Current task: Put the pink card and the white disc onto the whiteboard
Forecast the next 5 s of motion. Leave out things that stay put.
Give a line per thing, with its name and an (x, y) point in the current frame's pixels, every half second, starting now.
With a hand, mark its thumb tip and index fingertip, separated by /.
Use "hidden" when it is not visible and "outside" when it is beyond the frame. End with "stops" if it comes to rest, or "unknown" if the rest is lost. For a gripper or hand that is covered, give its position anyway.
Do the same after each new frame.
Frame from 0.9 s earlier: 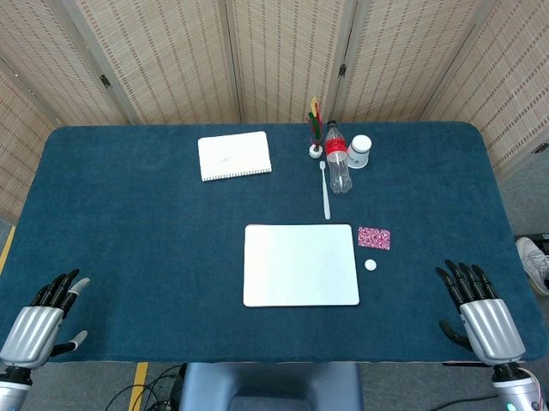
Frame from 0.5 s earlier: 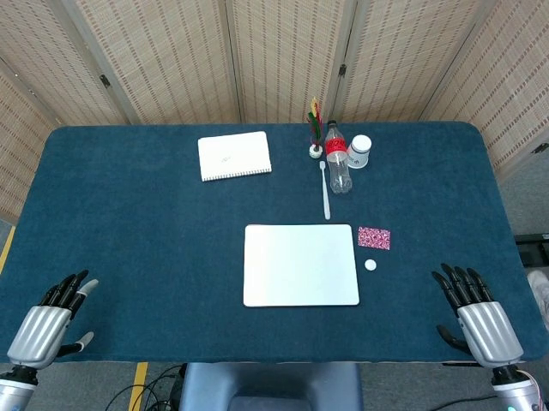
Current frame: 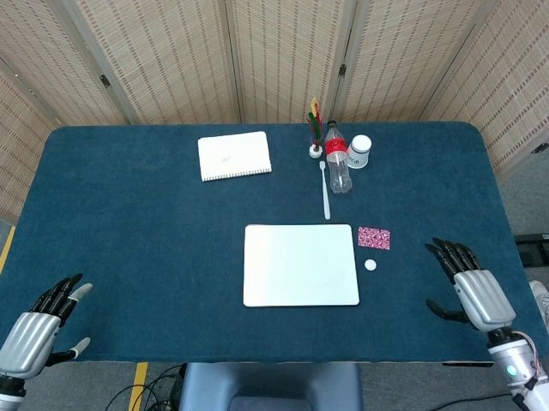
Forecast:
pink patterned card: (374, 238) (374, 238) (374, 238) (374, 238) (374, 238) (374, 238) (374, 238) (374, 238) (370, 234) (335, 246) (320, 255)
right robot hand: (427, 301)/(425, 244) (427, 265)/(425, 221) (400, 254)/(400, 213) (391, 252)/(390, 222) (387, 255)/(385, 217) (378, 255)/(376, 220) (373, 253)/(372, 223) (372, 249)/(371, 224) (371, 247)/(368, 221) (339, 258)/(332, 233) (323, 270)/(312, 230)

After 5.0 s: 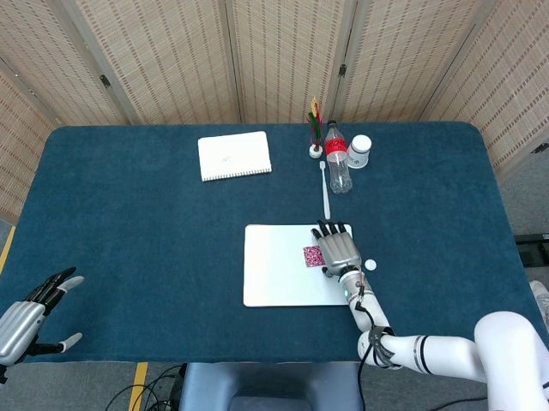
small white disc: (371, 265) (371, 265) (371, 265) (371, 265) (371, 265) (371, 265) (370, 263) (349, 257) (330, 256) stops
right robot hand: (323, 270)/(312, 230) (370, 265)/(364, 235) (373, 271)/(367, 244) (370, 275)/(362, 247) (372, 274)/(367, 254) (371, 273)/(366, 254) (371, 272)/(366, 252) (350, 265)/(344, 246) (331, 263)/(325, 243) (335, 272)/(323, 228) (364, 283)/(354, 229)

